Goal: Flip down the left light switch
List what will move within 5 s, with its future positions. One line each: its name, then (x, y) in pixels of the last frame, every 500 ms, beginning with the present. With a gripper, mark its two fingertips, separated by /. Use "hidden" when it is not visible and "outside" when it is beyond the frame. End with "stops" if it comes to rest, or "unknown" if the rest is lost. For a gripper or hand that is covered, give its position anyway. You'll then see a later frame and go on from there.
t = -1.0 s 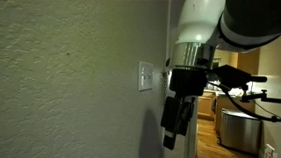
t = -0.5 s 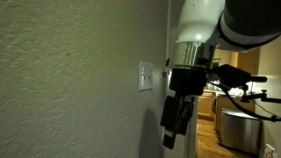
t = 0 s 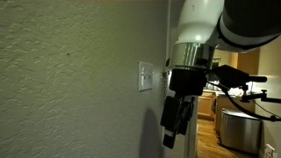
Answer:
gripper: (180, 134)/(168, 146) (182, 129)/(170, 138) (184, 124)/(174, 132) (187, 117)/(182, 127) (187, 115)/(183, 126) (182, 110)/(177, 119) (171, 98)/(164, 103) (161, 88)/(158, 90) (157, 78)/(153, 79) (152, 73)/(150, 74) (149, 73)/(147, 73)

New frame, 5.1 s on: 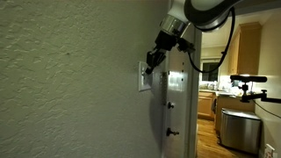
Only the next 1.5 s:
gripper: (148, 73)/(147, 73) (148, 78)/(147, 79) (149, 80)/(148, 81) (162, 99)/(156, 103)

